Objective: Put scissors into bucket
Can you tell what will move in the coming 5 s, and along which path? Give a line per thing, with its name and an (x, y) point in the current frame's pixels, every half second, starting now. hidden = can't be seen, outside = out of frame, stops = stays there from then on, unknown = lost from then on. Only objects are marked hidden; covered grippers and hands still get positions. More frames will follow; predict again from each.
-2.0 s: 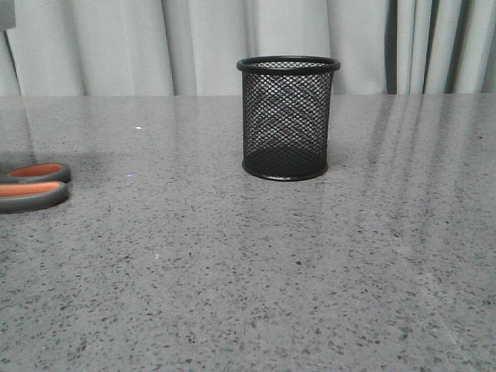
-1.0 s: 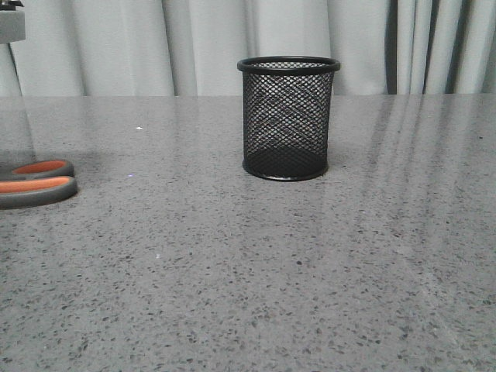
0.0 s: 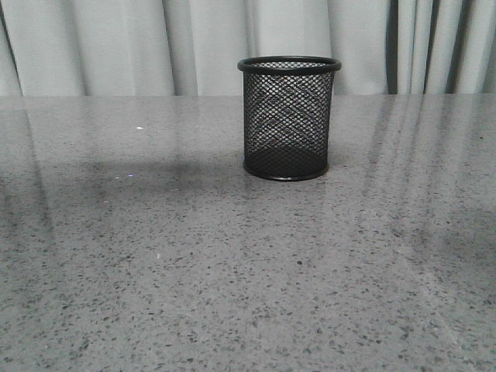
grey and orange scissors: hidden hidden hidden hidden (303, 2) (322, 17) (343, 34) (332, 48) (324, 53) (319, 56) (319, 56)

